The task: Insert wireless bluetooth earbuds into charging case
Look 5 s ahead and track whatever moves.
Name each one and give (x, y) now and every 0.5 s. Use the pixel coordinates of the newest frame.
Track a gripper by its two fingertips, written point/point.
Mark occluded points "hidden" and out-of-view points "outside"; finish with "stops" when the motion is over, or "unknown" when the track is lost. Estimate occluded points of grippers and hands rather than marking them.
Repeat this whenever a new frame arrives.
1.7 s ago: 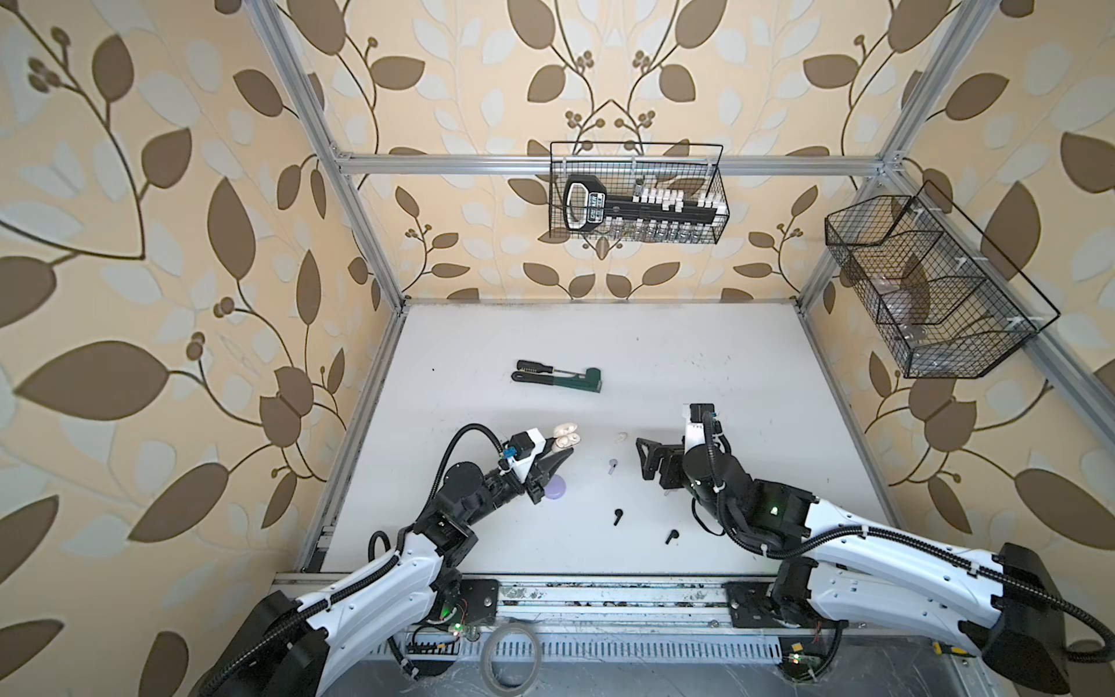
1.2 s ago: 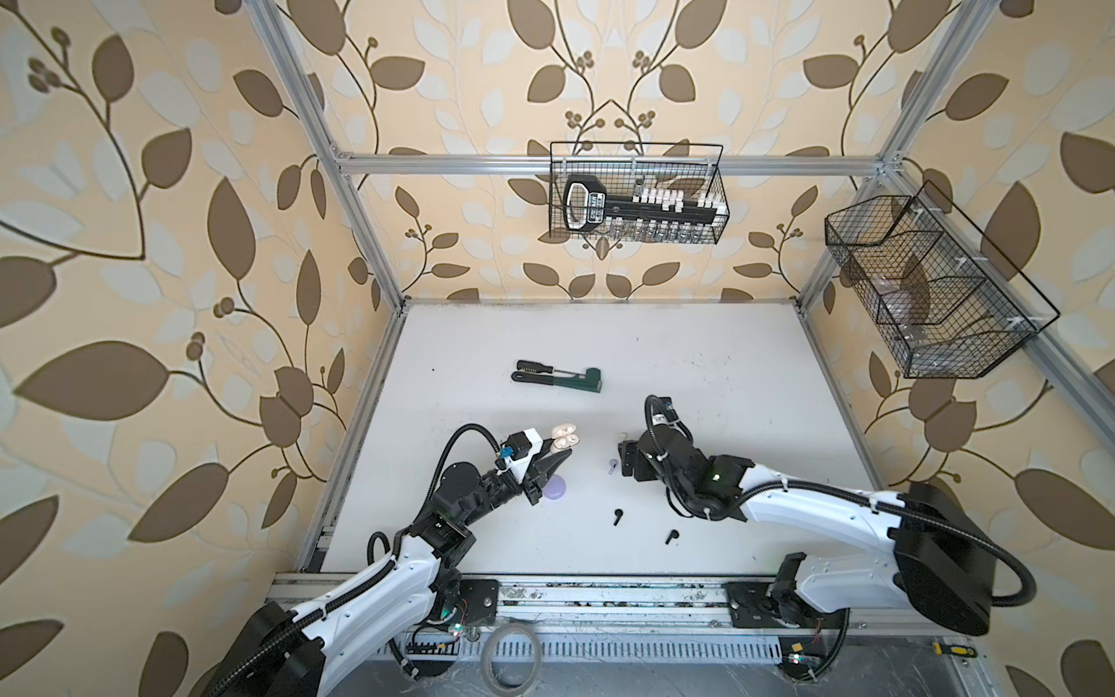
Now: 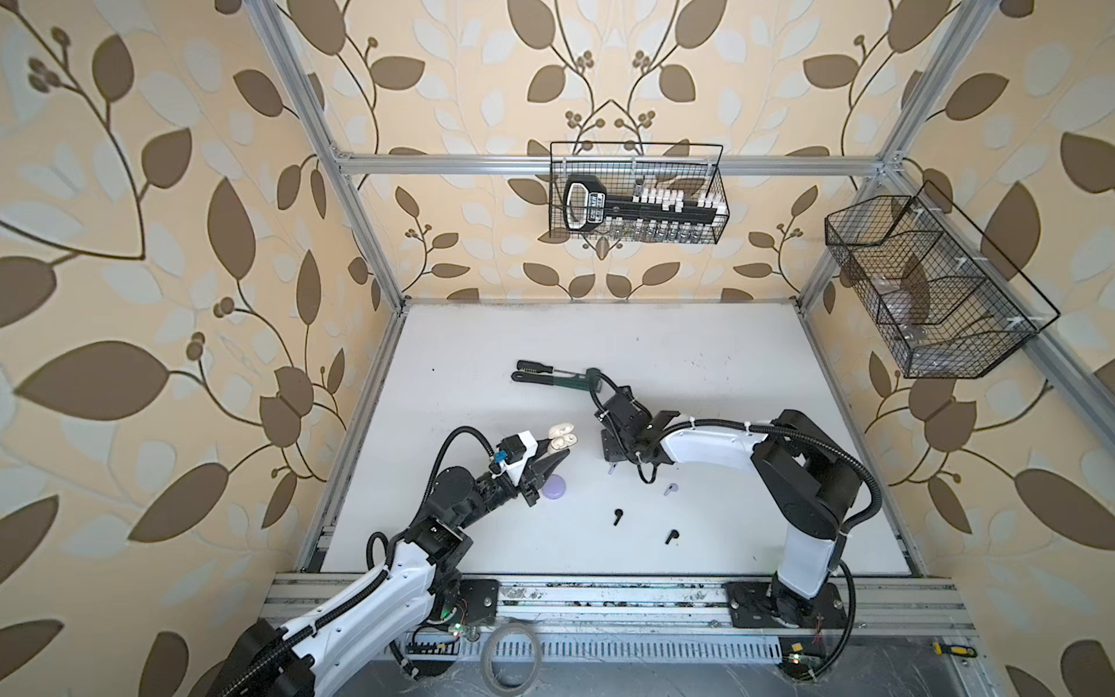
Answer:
pale pink charging case: (561, 436) (561, 436) (561, 436) (561, 436) (561, 436) (562, 437) (570, 441) (585, 435) (599, 424) (606, 421) (611, 420)
robot's left gripper: (560, 439)/(567, 449) (560, 439)/(566, 449) (560, 439)/(566, 449) (560, 439)/(566, 449) (559, 439)/(566, 449) (560, 439)/(566, 450) (568, 447)/(574, 456) (589, 435)/(595, 443) (600, 429)/(606, 435) (605, 428)/(611, 434) (611, 426)/(616, 432)
robot's right gripper: (609, 443)/(639, 439) (619, 438)/(644, 436) (631, 441)/(649, 439) (623, 436)/(641, 434) (629, 430)/(639, 430) (629, 430)/(636, 429) (633, 432)/(638, 432) (642, 435)/(647, 435) (640, 424)/(644, 425) (640, 417)/(645, 417) (635, 413)/(639, 414)

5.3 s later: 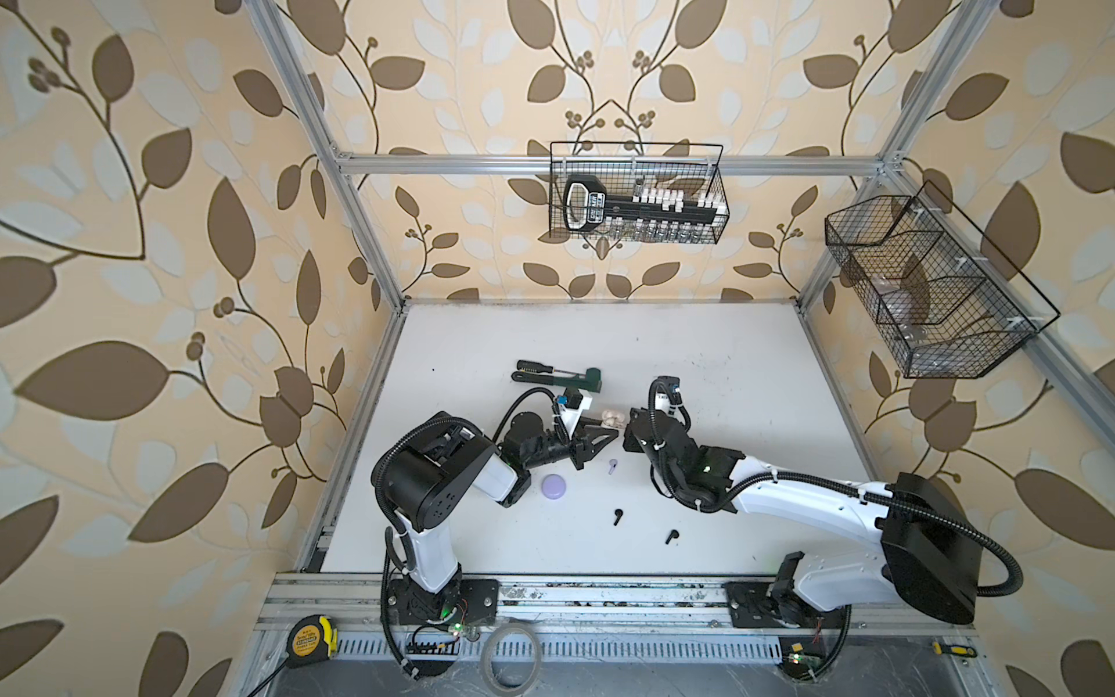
pale pink earbud: (627, 415) (622, 413) (617, 415) (615, 415) (615, 415) (611, 418) (610, 422) stops
robot's right gripper: (634, 411)/(638, 411) (627, 408)/(632, 409) (624, 409)/(629, 410) (623, 410)/(627, 411) (621, 412)/(625, 412) (618, 416)/(623, 416) (616, 418)/(621, 418) (619, 422)/(623, 422) (615, 423)/(621, 423) (612, 428)/(621, 428) (608, 433)/(631, 432)

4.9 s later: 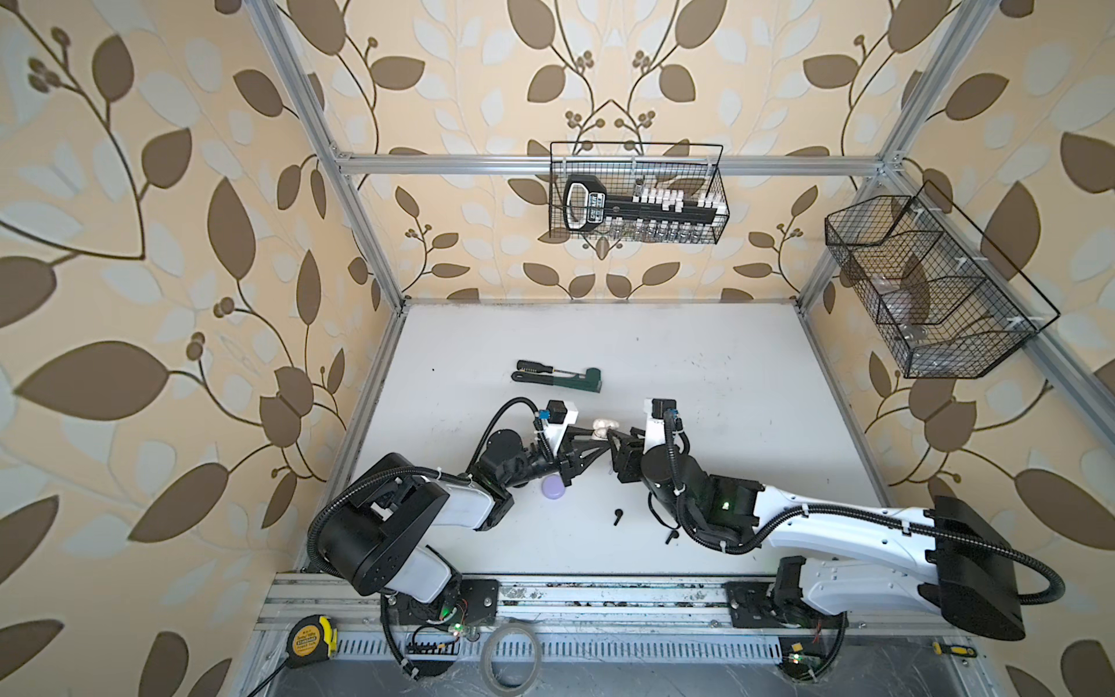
pale pink charging case: (605, 429) (601, 429) (559, 403) (551, 409) (551, 409) (551, 409) (552, 411) (554, 415) stops
pale pink earbud: (608, 427) (606, 430) (564, 404) (556, 411) (556, 411) (556, 411) (557, 414) (559, 418) stops
robot's left gripper: (605, 436)/(610, 444) (600, 434)/(605, 442) (560, 408)/(567, 414) (551, 414)/(558, 420) (551, 414)/(558, 420) (551, 415)/(558, 420) (551, 415)/(558, 420) (556, 419)/(563, 426) stops
robot's right gripper: (609, 432)/(630, 431) (628, 425)/(650, 425) (617, 441)/(642, 440) (589, 437)/(618, 433) (597, 443)/(623, 439) (621, 450)/(645, 446) (636, 448)/(660, 446) (606, 430)/(630, 429) (614, 447)/(634, 444) stops

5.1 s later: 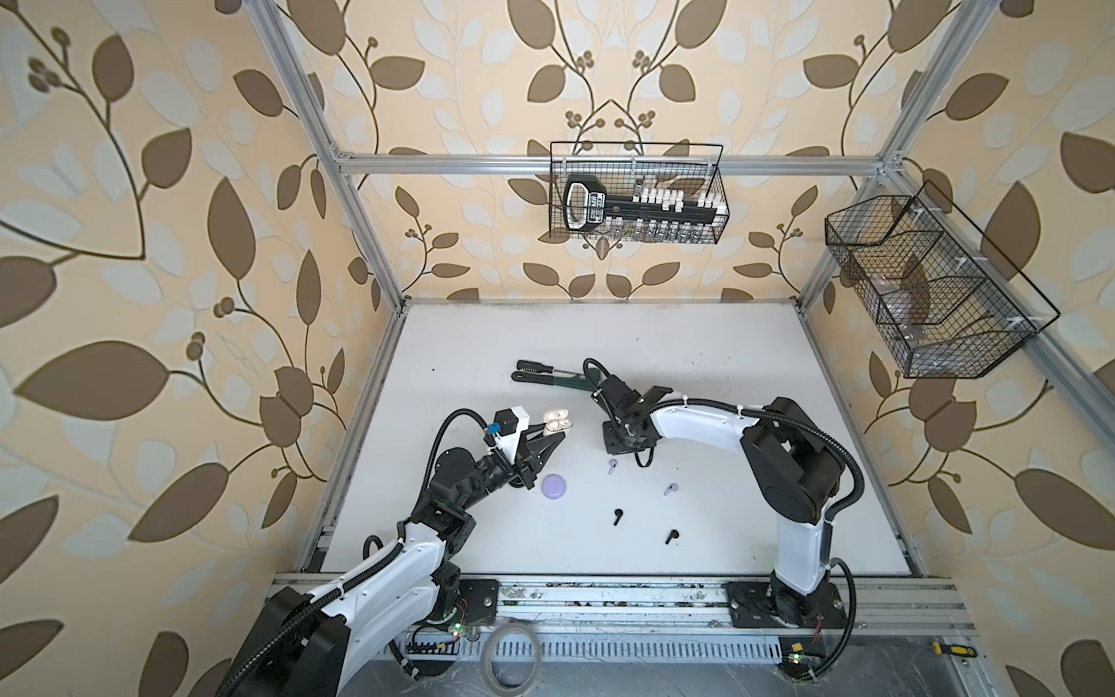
pale pink charging case: (556, 420) (557, 422) (568, 430) (587, 423) (605, 420) (606, 418) (603, 417) (600, 418) stops
pale pink earbud: (561, 423) (563, 425) (573, 434) (592, 425) (610, 422) (611, 420) (609, 420) (605, 421) stops
pale pink earbud: hidden hidden hidden (632, 422) (631, 411) (618, 411) (614, 411) (609, 413) stops
robot's left gripper: (555, 425)/(562, 433) (557, 427)/(563, 435) (567, 436)/(573, 443) (587, 428)/(593, 435) (604, 425)/(610, 432) (606, 424)/(612, 431) (607, 424)/(612, 430) (603, 424)/(608, 430) (597, 426)/(602, 432) stops
robot's right gripper: (617, 445)/(624, 444) (617, 443)/(621, 443) (621, 444)/(624, 445) (636, 419)/(639, 420) (635, 410)/(638, 411) (623, 410)/(626, 411) (618, 410)/(621, 410) (614, 411)/(617, 412) (609, 414)/(612, 415) (609, 422)/(611, 422) (600, 427)/(612, 428)

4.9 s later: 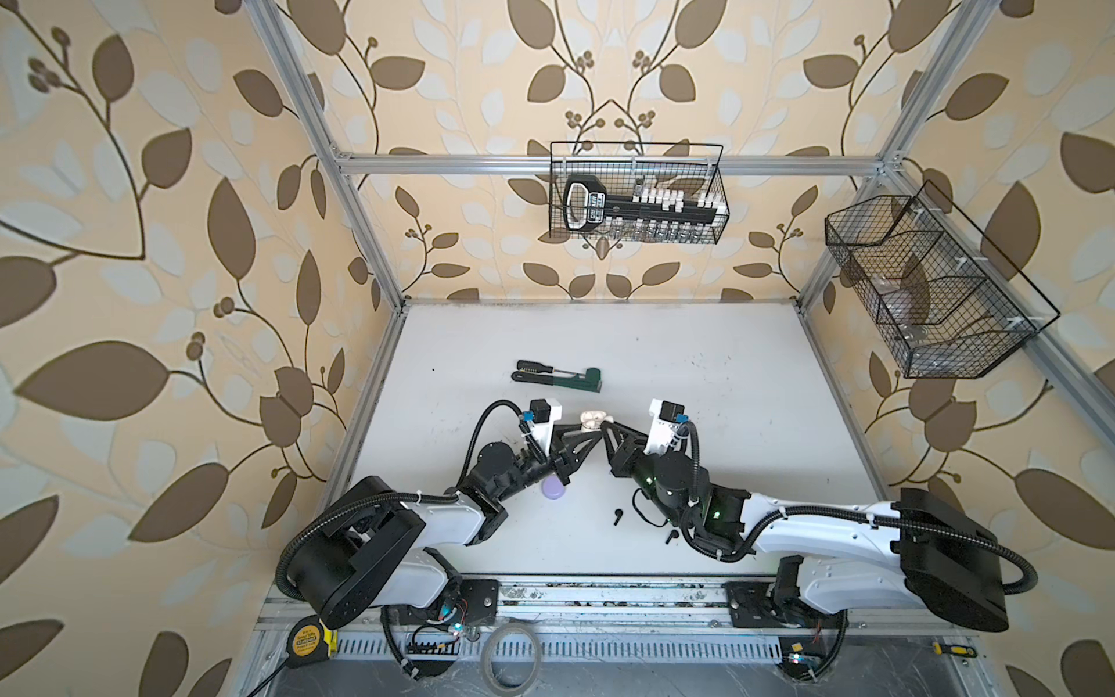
pale pink charging case: (592, 422) (593, 424) (597, 436) (599, 443) (599, 446) (599, 446) (599, 450) (600, 474) (601, 487) stops
pale pink earbud: (598, 425) (598, 428) (601, 440) (603, 449) (603, 451) (603, 451) (603, 455) (601, 479) (601, 492) stops
pale pink earbud: (605, 418) (607, 424) (611, 438) (613, 447) (613, 450) (613, 450) (611, 455) (612, 481) (613, 496) stops
robot's left gripper: (593, 426)/(599, 433) (591, 431)/(597, 439) (597, 442)/(601, 452) (597, 448)/(601, 459) (598, 450)/(602, 462) (598, 450)/(602, 461) (597, 453)/(601, 465) (598, 477)/(600, 489) (599, 490)/(599, 503) stops
robot's right gripper: (603, 424)/(613, 425) (628, 426)/(639, 425) (636, 443)/(646, 441) (621, 453)/(631, 449) (621, 450)/(630, 446) (619, 454)/(628, 450) (620, 460)/(635, 448) (639, 492)/(647, 470) (622, 514)/(625, 493) stops

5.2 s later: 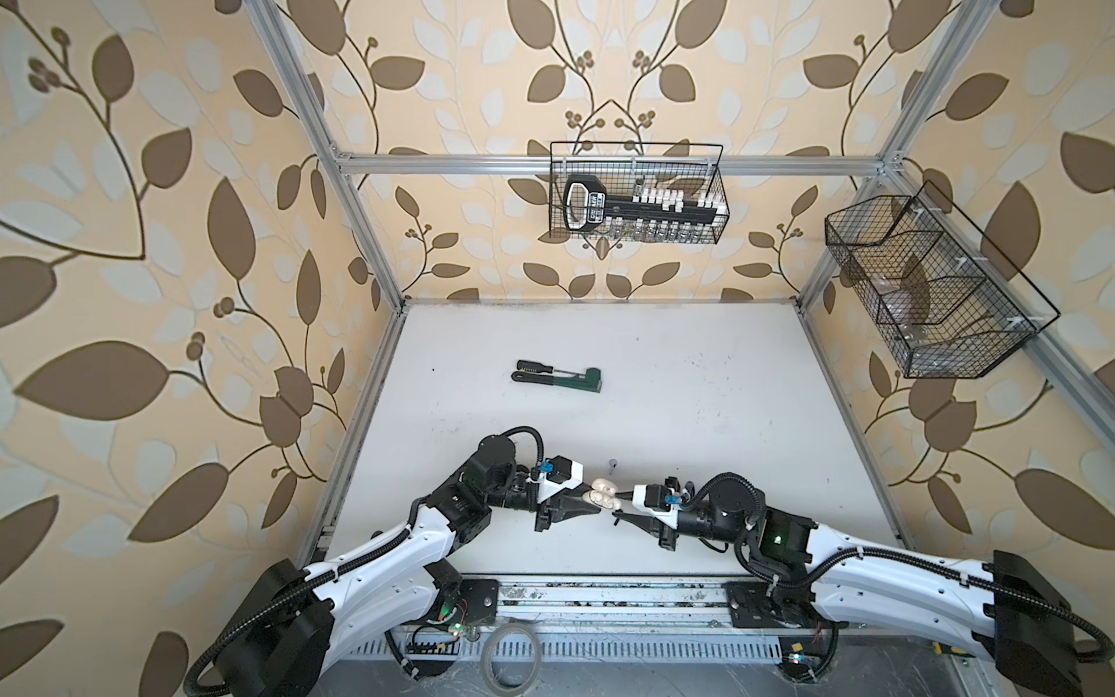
pale pink charging case: (601, 493) (599, 489) (593, 480) (586, 470) (585, 468) (589, 472) stops
pale pink earbud: (601, 498) (599, 494) (593, 485) (586, 475) (585, 473) (588, 477) stops
pale pink earbud: (613, 504) (611, 498) hidden hidden hidden hidden (601, 483) stops
robot's left gripper: (599, 496)/(599, 509) (600, 492)/(600, 505) (594, 487)/(595, 499) (586, 474)/(589, 486) (585, 469)/(589, 482) (588, 475)/(590, 488) stops
robot's right gripper: (614, 514)/(616, 497) (607, 505)/(609, 493) (601, 496)/(603, 488) (591, 477)/(594, 471) (584, 477)/(593, 464) (599, 476)/(608, 460) (608, 497)/(614, 481) (603, 495)/(608, 484) (601, 491)/(607, 479) (603, 495)/(610, 479) (601, 482)/(606, 474)

